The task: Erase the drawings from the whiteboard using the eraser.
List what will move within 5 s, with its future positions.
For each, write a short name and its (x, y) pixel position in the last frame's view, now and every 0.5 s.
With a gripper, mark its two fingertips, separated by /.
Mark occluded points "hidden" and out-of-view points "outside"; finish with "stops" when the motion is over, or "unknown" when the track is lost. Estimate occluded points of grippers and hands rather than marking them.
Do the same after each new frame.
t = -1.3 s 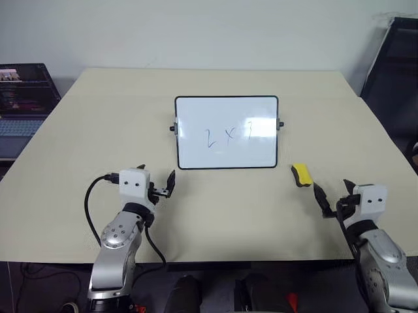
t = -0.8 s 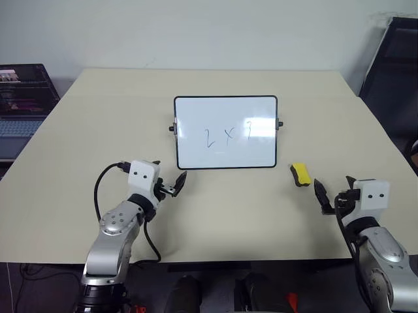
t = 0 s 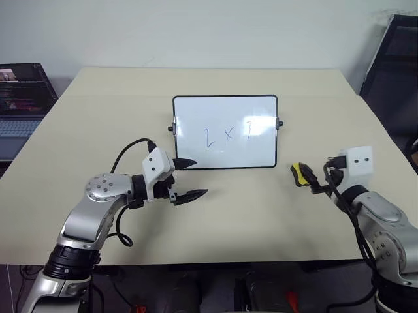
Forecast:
yellow and black eraser: (301, 175) (301, 175) (301, 175) (301, 175) (285, 168) (264, 138) (251, 120) (249, 127) (250, 141) (254, 130) (250, 140)
left gripper: (197, 162)/(208, 190) (205, 162)/(215, 191) (212, 161)/(221, 192) (217, 160)/(226, 191) (205, 149)/(219, 176) (202, 136)/(219, 158) (204, 132)/(221, 154) (204, 132)/(222, 155) (198, 137)/(215, 159) (190, 153)/(207, 174) (192, 157)/(208, 179)
right gripper: (299, 162)/(328, 158) (297, 165)/(321, 162) (294, 168)/(313, 165) (292, 170)/(308, 168) (275, 165)/(290, 161) (254, 138)/(269, 132) (243, 122)/(257, 115) (242, 131)/(255, 123) (243, 144)/(255, 137) (247, 134)/(260, 126) (243, 144)/(255, 136)

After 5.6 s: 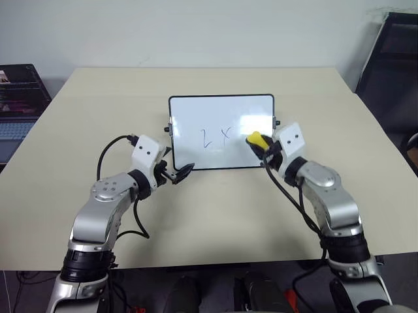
yellow and black eraser: (259, 142) (250, 136) (241, 130) (231, 133) (233, 131) (231, 141) (234, 133) (232, 141) (243, 146) (239, 137) (248, 159)
left gripper: (172, 148)/(195, 164) (174, 147)/(196, 164) (175, 147)/(196, 164) (183, 145)/(202, 164) (188, 147)/(206, 167) (189, 150)/(207, 170) (190, 153)/(208, 172) (190, 155)/(207, 175) (190, 158)/(208, 178) (184, 154)/(205, 170) (161, 155)/(187, 162)
right gripper: (246, 140)/(262, 134) (238, 134)/(252, 128) (230, 129)/(242, 121) (224, 136)/(235, 127) (228, 136)/(237, 126) (227, 146)/(235, 135) (229, 138)/(237, 127) (228, 146)/(235, 135) (235, 150)/(246, 140) (224, 135)/(239, 127) (233, 157)/(247, 149)

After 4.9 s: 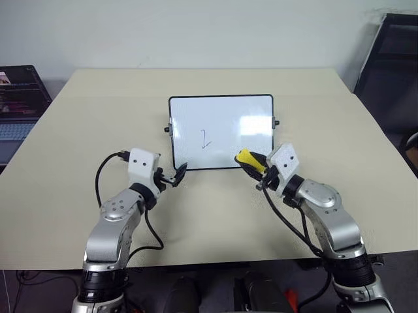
yellow and black eraser: (251, 162) (237, 147) (219, 128) (210, 125) (208, 129) (206, 134) (209, 130) (213, 136) (217, 142) (216, 142) (228, 148)
left gripper: (161, 155)/(187, 162) (162, 155)/(188, 161) (159, 153)/(185, 160) (160, 153)/(184, 162) (165, 153)/(188, 165) (170, 153)/(191, 168) (172, 151)/(194, 168) (172, 154)/(194, 171) stops
right gripper: (235, 159)/(250, 152) (226, 148)/(238, 138) (213, 133)/(222, 122) (206, 131)/(213, 119) (204, 135)/(211, 123) (203, 140)/(209, 127) (205, 136)/(210, 124) (209, 142)/(211, 129) (214, 147)/(213, 135) (212, 148)/(212, 135) (224, 153)/(226, 140)

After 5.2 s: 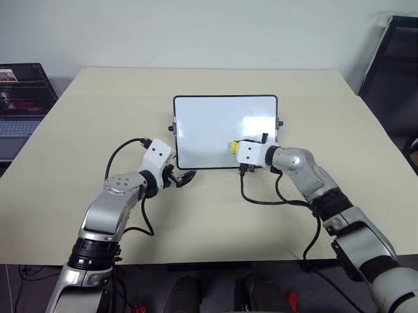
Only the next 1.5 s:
yellow and black eraser: (239, 148) (263, 157) (288, 167) (306, 174)
left gripper: (176, 155)/(197, 171) (201, 155)/(216, 175) (230, 159)/(237, 186) (249, 162)/(251, 192)
right gripper: (234, 153)/(237, 141) (256, 159)/(264, 149) (280, 165)/(292, 159) (295, 169)/(312, 166)

